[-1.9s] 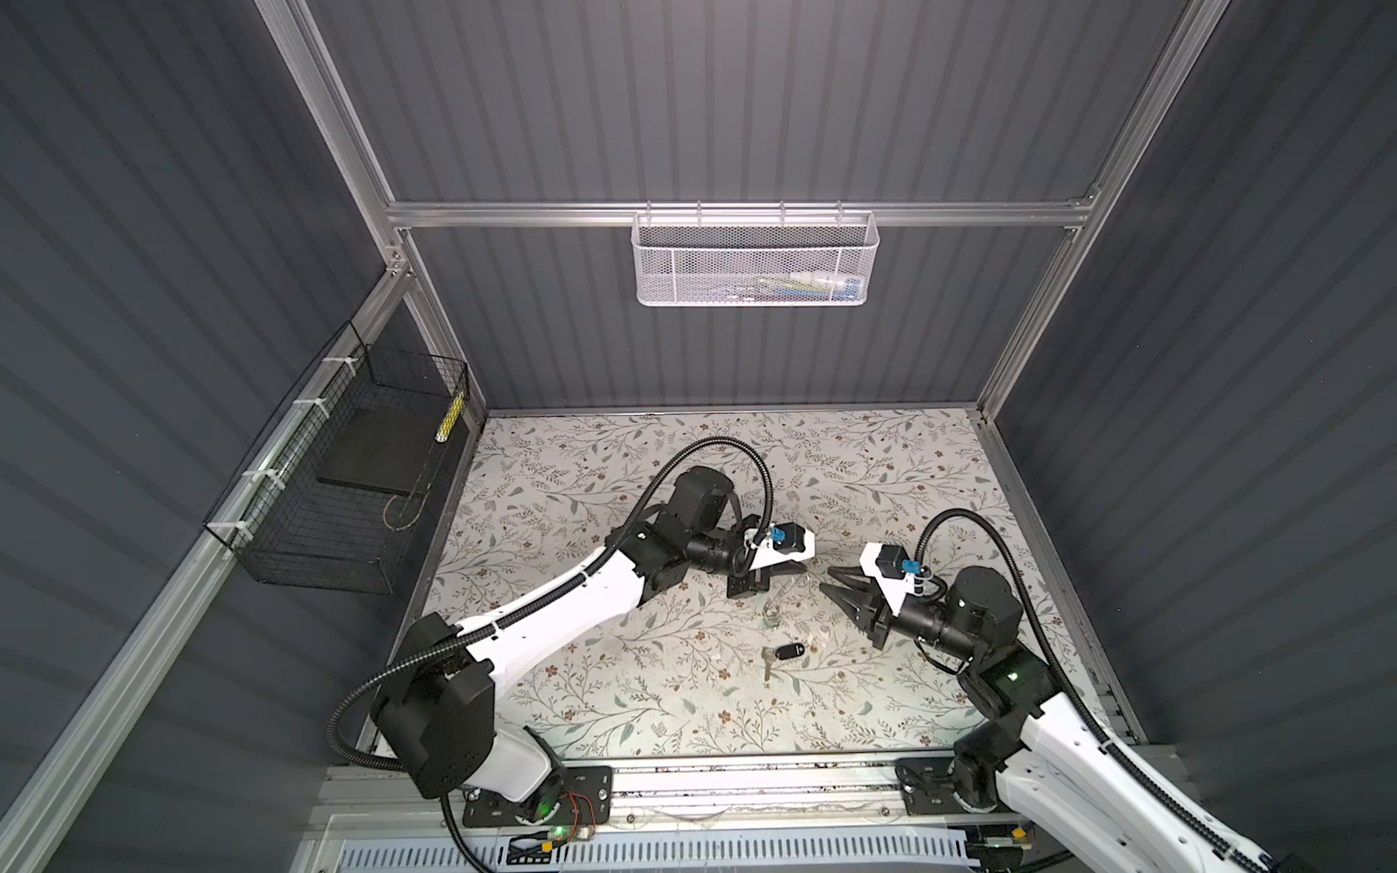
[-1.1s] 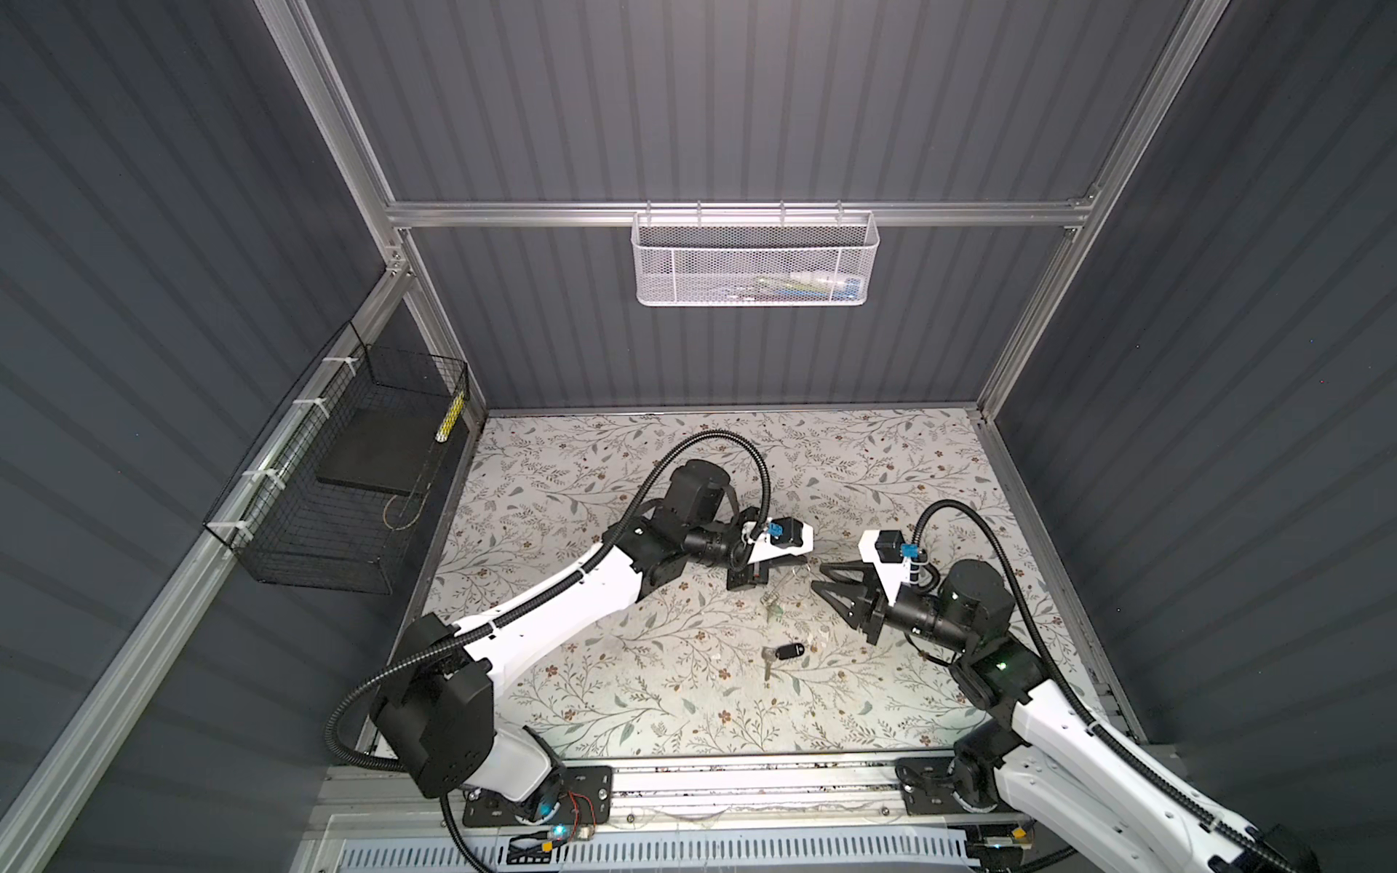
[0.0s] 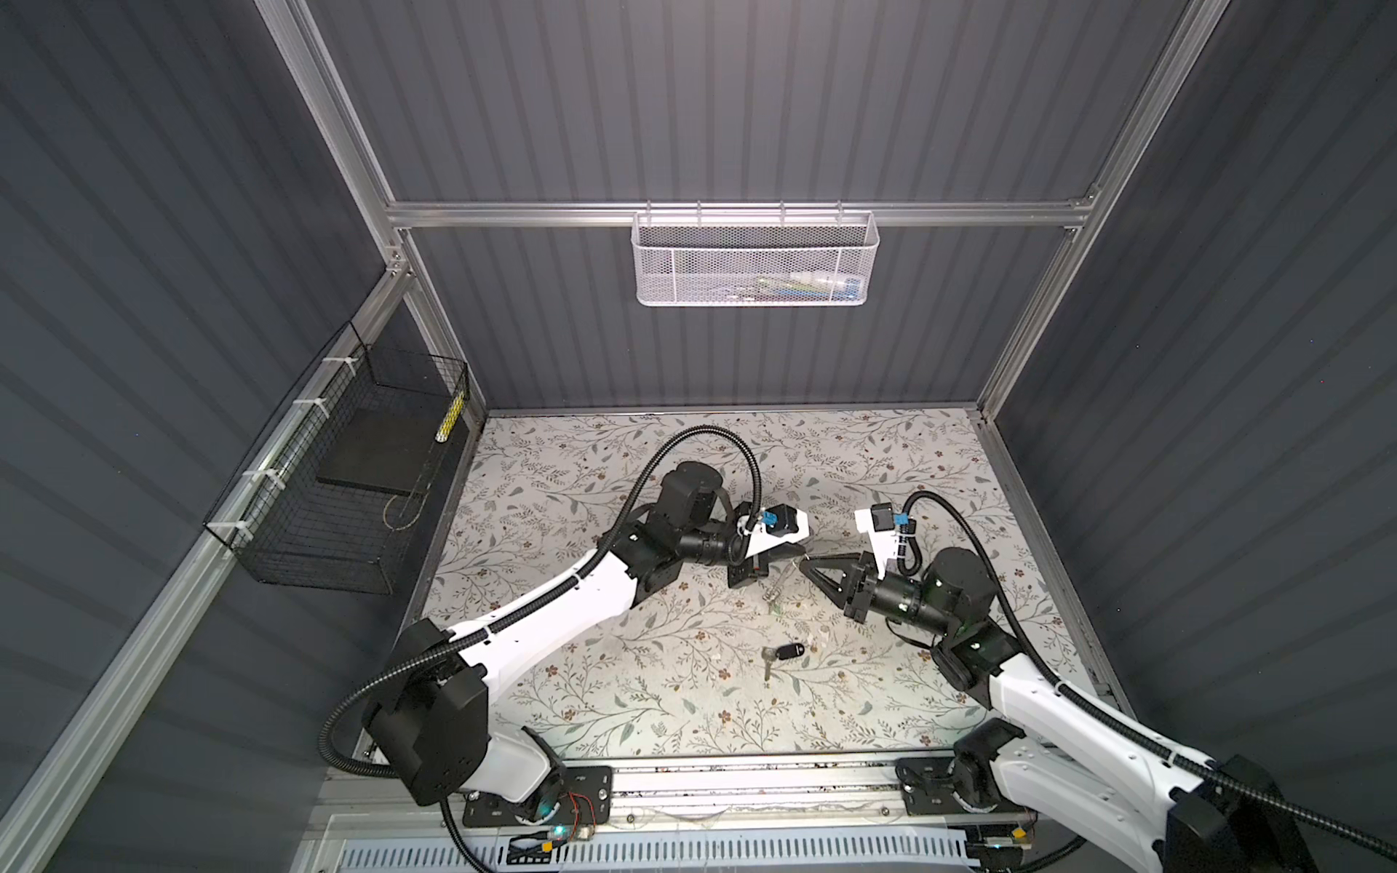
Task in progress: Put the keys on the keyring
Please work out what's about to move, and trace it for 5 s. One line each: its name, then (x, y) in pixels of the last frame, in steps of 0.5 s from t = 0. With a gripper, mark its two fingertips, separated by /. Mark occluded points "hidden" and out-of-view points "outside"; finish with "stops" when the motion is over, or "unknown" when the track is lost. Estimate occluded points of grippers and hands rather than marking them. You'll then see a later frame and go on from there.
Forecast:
large metal keyring: (779, 585) (790, 601) (793, 612) (792, 615) (793, 615) (794, 615) (797, 613) (799, 598) (810, 602) (806, 611) (809, 619)
key with green tag: (773, 609) (779, 637) (775, 651) (771, 649) (768, 646) (768, 646) (773, 646) (779, 624) (794, 639) (802, 648) (804, 657)
robot's left gripper: (803, 551)/(803, 551) (792, 538)/(795, 555) (782, 544)/(785, 564) (784, 559)/(785, 575) (796, 572)/(796, 587) (803, 578)/(803, 585) (811, 577)/(811, 577) (815, 564)/(815, 564) (819, 561)/(819, 561) (811, 572)/(811, 572) (809, 580)/(809, 580)
robot's right gripper: (801, 565)/(803, 563) (802, 570)/(802, 570) (807, 579)/(807, 579) (807, 586)/(807, 586) (807, 590)/(807, 590) (807, 590)/(807, 590) (817, 594)/(829, 567) (830, 589)/(838, 573) (825, 586)/(829, 576) (834, 587)/(838, 578) (825, 591)/(827, 584)

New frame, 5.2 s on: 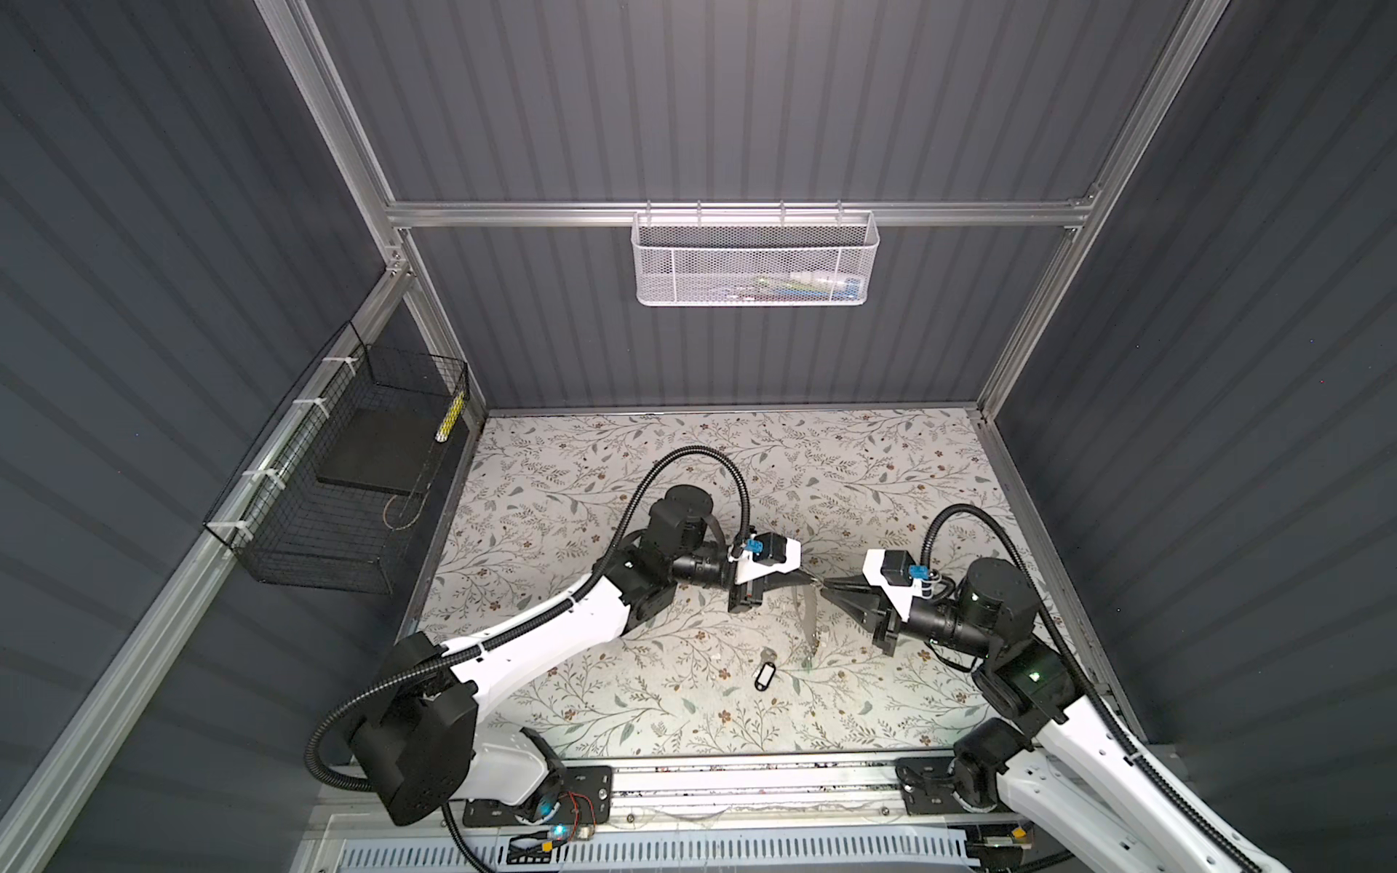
key with green tag: (806, 661) (797, 644) (779, 661) (787, 663) (793, 658) (807, 661) (823, 672) (801, 656) (789, 642) (788, 644) (777, 647)

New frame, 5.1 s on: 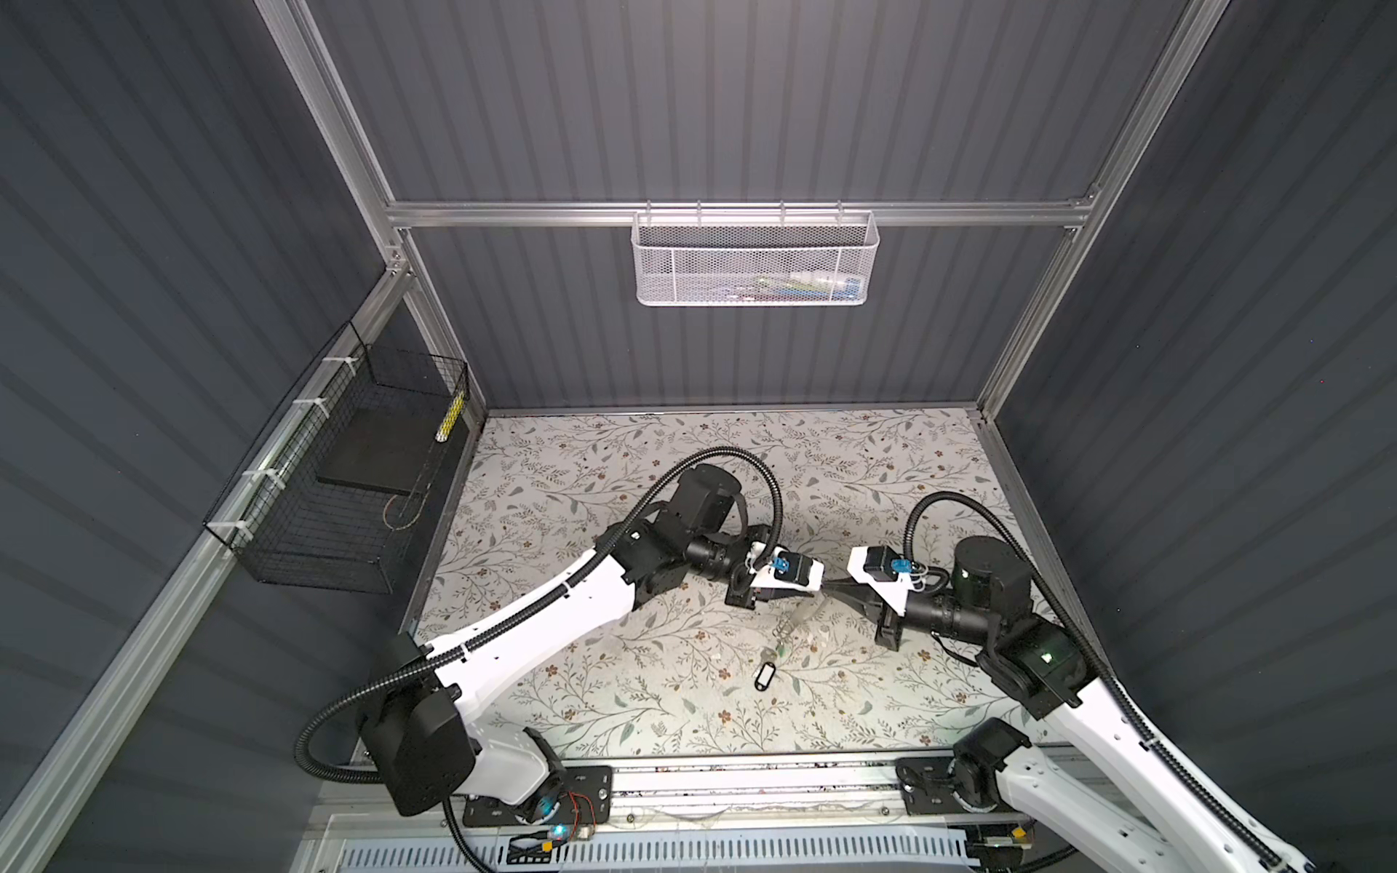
large metal keyring: (792, 618) (801, 613) (821, 622) (818, 615) (821, 612) (816, 609) (823, 613) (818, 613) (816, 617) (814, 622) (810, 629)
key with green tag: (775, 648) (784, 637) (821, 666) (811, 651) (813, 651) (801, 644) (812, 653) (807, 653) (805, 655) (803, 659) (794, 663)
robot's left gripper: (813, 577)/(810, 592) (817, 578)/(815, 589) (819, 582)/(819, 582) (827, 575)/(827, 575) (829, 570)/(829, 570) (829, 571)/(829, 571) (829, 573)/(829, 573) (828, 563)/(827, 580) stops

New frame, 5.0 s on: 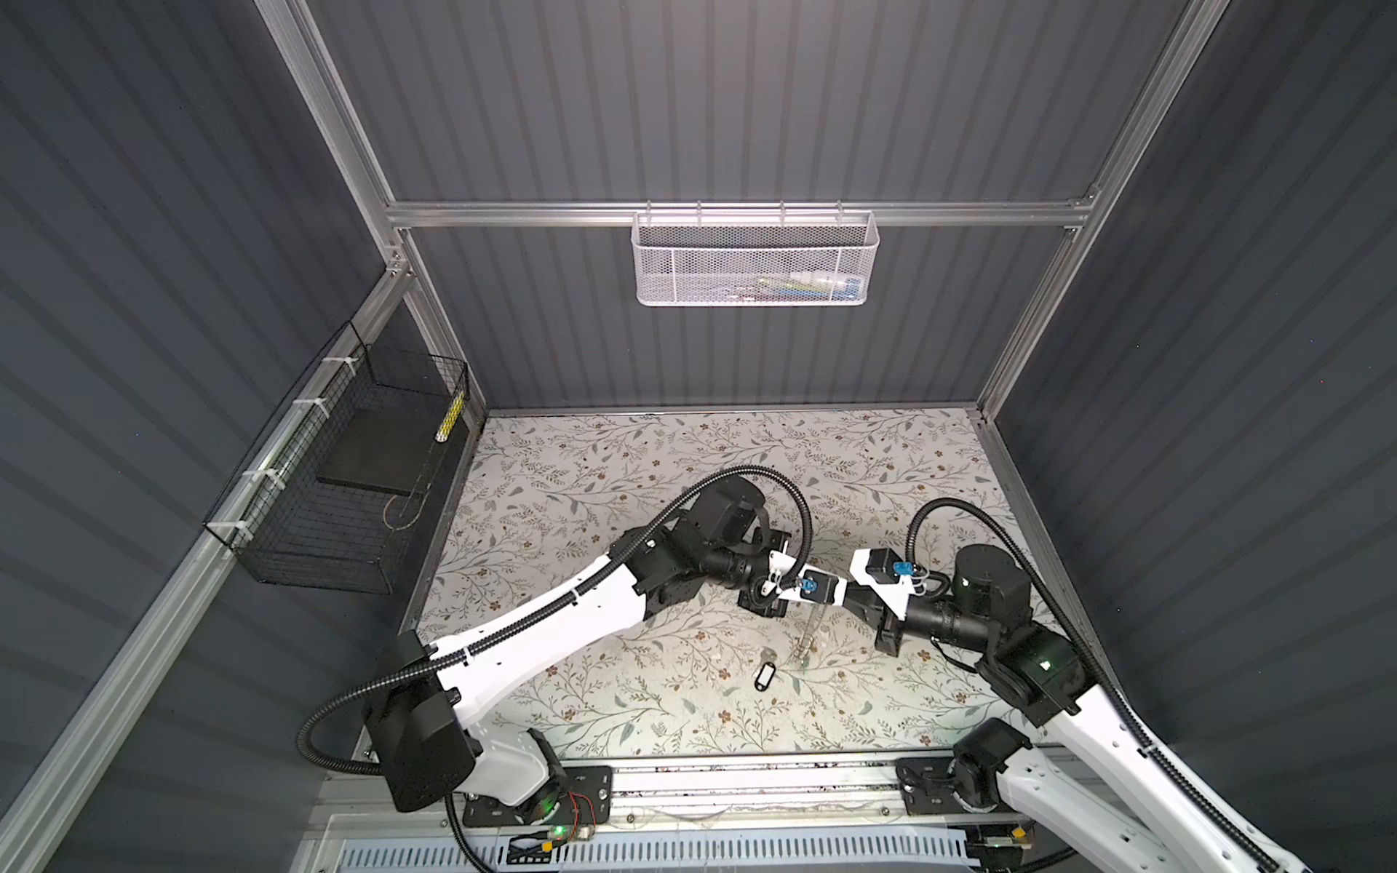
key with green tag: (794, 663) (801, 646) (805, 663) (808, 649) (816, 663) (809, 678) (804, 668) (800, 653) (789, 650) (792, 648) (762, 635)
robot's left gripper: (823, 585)/(823, 585) (823, 584)/(823, 584) (826, 574)/(826, 574) (832, 570)/(832, 570) (832, 572)/(832, 572) (830, 573)/(830, 575) (819, 552)/(817, 576) (819, 579)/(817, 590) (817, 582)/(817, 582) (819, 582)/(819, 582) (810, 574)/(810, 574)
robot's right gripper: (825, 592)/(825, 591) (838, 589)/(846, 572) (835, 590)/(840, 578) (831, 584)/(835, 573) (832, 576)/(835, 569) (831, 576)/(831, 576) (827, 584)/(827, 584) (822, 587)/(822, 587) (820, 589)/(820, 589) (824, 592)/(828, 580) (831, 591)/(838, 575)

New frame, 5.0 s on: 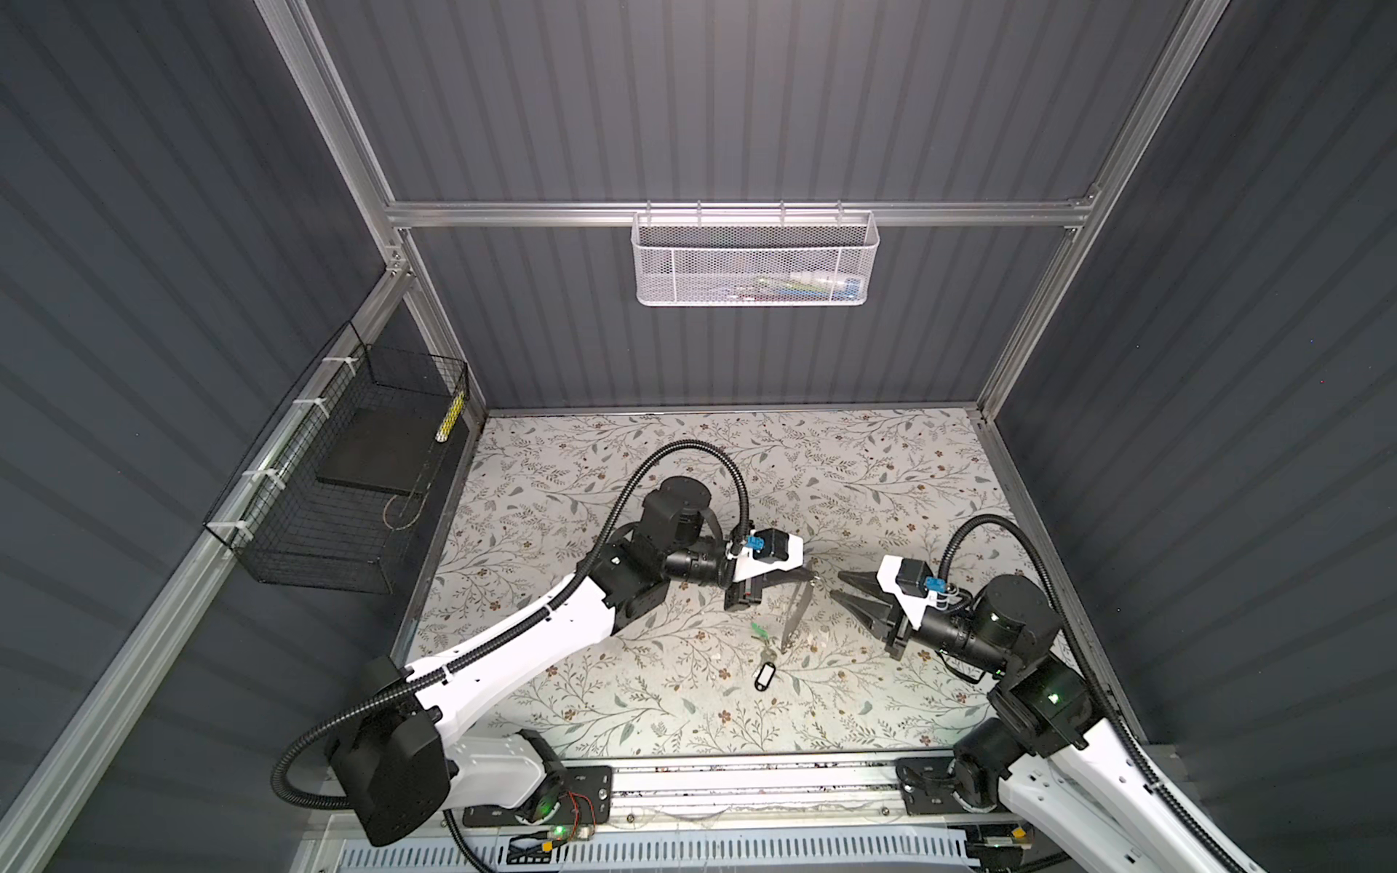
large metal keyring: (797, 613) (812, 607) (808, 607) (807, 607) (810, 609) (823, 611) (843, 609) stops
key with green tag: (762, 635) (808, 642) (801, 640) (798, 640) (801, 642) (810, 650) (819, 650) (824, 647) (826, 649) (832, 644) hidden
robot's left gripper: (810, 574)/(810, 574) (815, 568)/(815, 568) (817, 568)/(817, 568) (815, 563)/(816, 571) (762, 522)/(783, 561) (731, 595)/(753, 613) (745, 646)/(768, 666) (767, 641)/(786, 658) (773, 650)/(782, 658) stops
robot's right gripper: (831, 591)/(838, 575) (823, 587)/(827, 576) (823, 581)/(826, 573) (822, 576)/(822, 575) (824, 580)/(824, 580) (839, 575)/(839, 575) (862, 575)/(862, 575) stops

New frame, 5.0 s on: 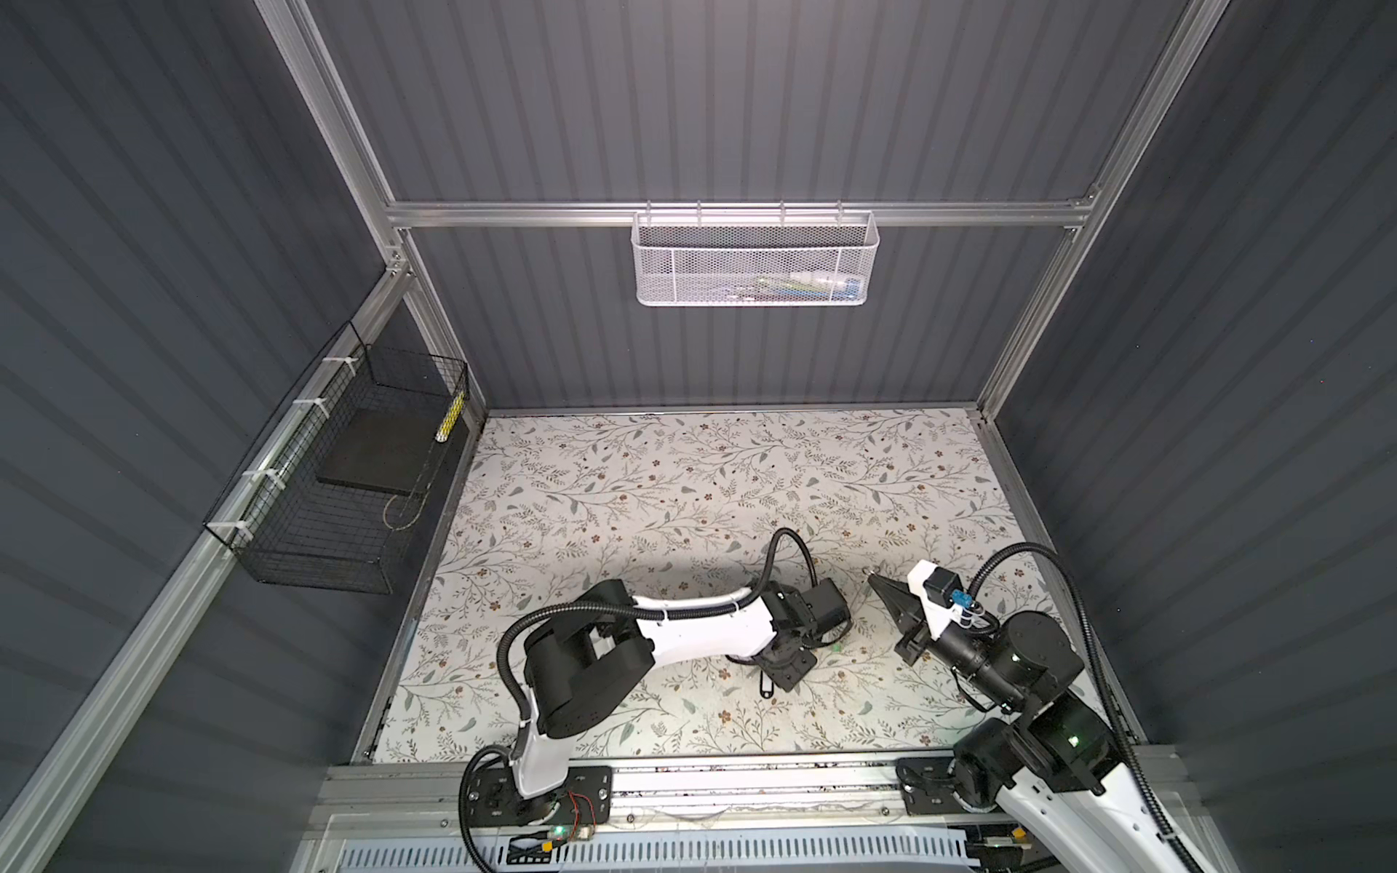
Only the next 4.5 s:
large metal keyring: (851, 609) (851, 609) (851, 609) (853, 609) (851, 609) (851, 609) (848, 610) (832, 618) (816, 615) (806, 620)
key with green tag: hidden hidden hidden (836, 653) (830, 644) (830, 643) (833, 643) (827, 648) (810, 653) (775, 666)
key with black tag: (766, 681) (766, 681) (766, 681) (766, 681) (766, 681) hidden hidden (777, 631) (777, 605) (788, 607)
robot's left gripper: (772, 656)/(784, 669) (771, 651)/(782, 661) (771, 656)/(780, 664) (768, 658)/(777, 667) (768, 663)/(773, 667) (771, 662)/(771, 662) (774, 650)/(774, 650) (772, 623)/(772, 623) (771, 594)/(771, 594) (796, 604)/(796, 604)
robot's right gripper: (870, 577)/(871, 576) (870, 577)/(871, 576) (871, 577)/(871, 576) (871, 577)/(871, 576) (871, 577)/(871, 576) (871, 577)/(872, 576) (870, 577)/(871, 576) (842, 592)/(842, 592) (827, 591)/(827, 591) (824, 591)/(824, 591)

